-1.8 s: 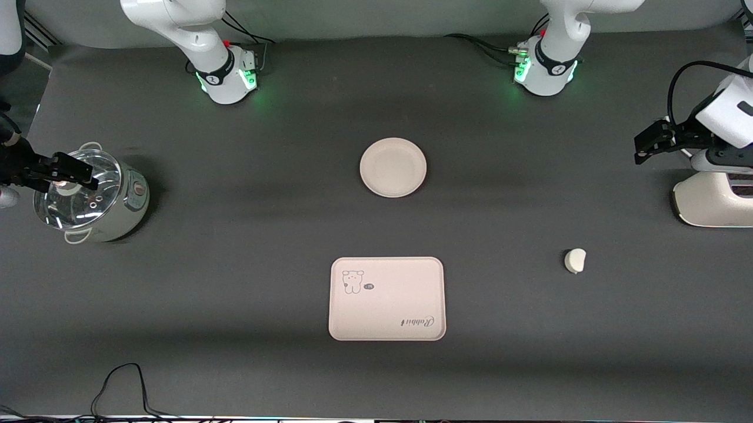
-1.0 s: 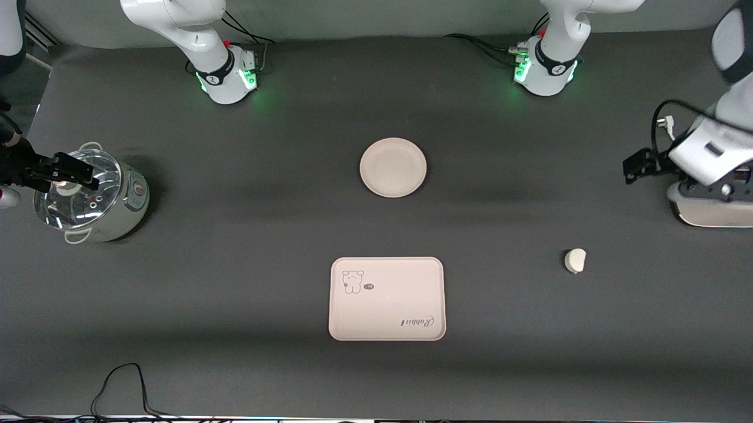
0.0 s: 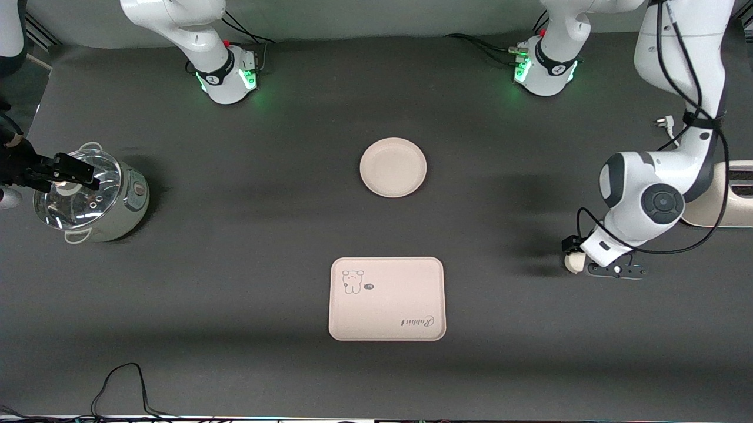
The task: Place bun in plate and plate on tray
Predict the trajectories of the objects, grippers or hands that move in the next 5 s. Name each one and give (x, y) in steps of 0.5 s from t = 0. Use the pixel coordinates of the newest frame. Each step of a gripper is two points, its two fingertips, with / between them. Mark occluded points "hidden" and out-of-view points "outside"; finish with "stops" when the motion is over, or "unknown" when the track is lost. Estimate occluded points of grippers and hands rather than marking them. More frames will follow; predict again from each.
white bun: (575, 261) (575, 261) (575, 261) (567, 245) (505, 204) hidden hidden hidden hidden hidden hidden
robot's left gripper: (570, 252)/(605, 254) (565, 257)/(590, 258) (573, 258)/(578, 259) (570, 245)/(573, 245) (515, 199)/(518, 200) (420, 166)/(423, 166) (395, 166)/(397, 166) (388, 169)/(404, 167) (382, 169)/(411, 166) stops

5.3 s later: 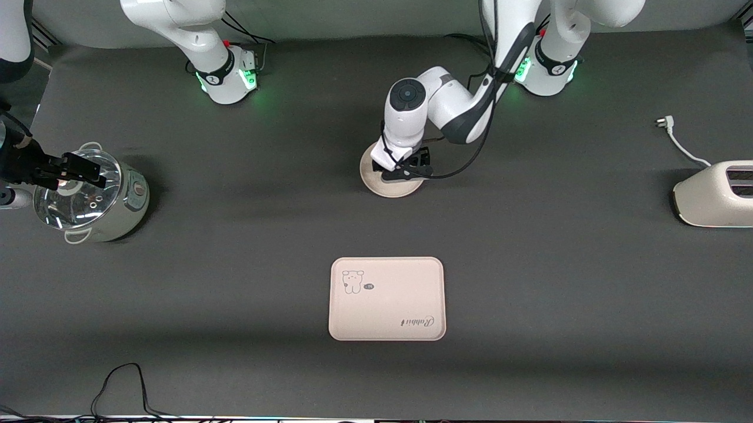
robot's left gripper: (384, 173)/(415, 170) (436, 200)/(472, 199) (535, 222)/(578, 222) (623, 220)/(671, 220) (641, 200)/(692, 201) (646, 192)/(698, 192) (651, 189)/(703, 189) stops
robot's right gripper: (59, 186)/(103, 183) (86, 188)/(129, 184) (192, 168)/(234, 165) (299, 128)/(340, 125) (325, 139)/(361, 135) (342, 156)/(372, 152) (346, 167)/(373, 165) (348, 169)/(370, 167) (355, 169)/(364, 169) stops

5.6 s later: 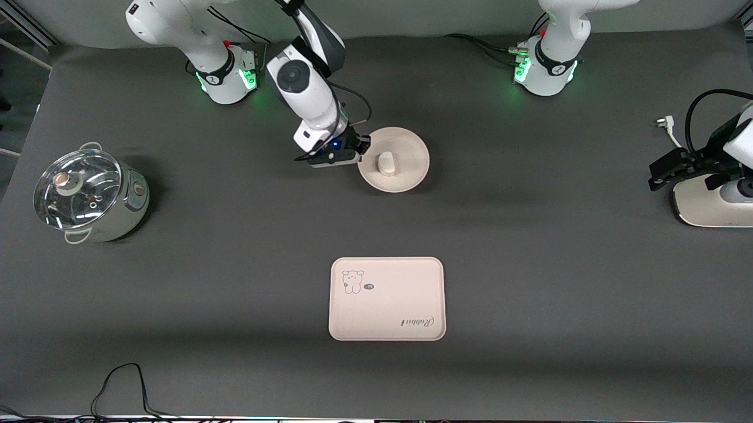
white bun: (386, 163) (386, 199) (387, 235) (386, 259) (386, 280) (385, 301) stops
round beige plate: (393, 160) (394, 195) (395, 230) (395, 255) (394, 275) (393, 296) stops
robot's right gripper: (358, 159)/(359, 159) (349, 158)/(350, 157) (354, 221)/(355, 221) (357, 271)/(359, 271) (358, 290)/(359, 290) (357, 291)/(359, 291) (350, 294)/(370, 296) (280, 244)/(316, 247) (138, 178)/(182, 173) (67, 183)/(112, 179) (67, 192)/(110, 190)

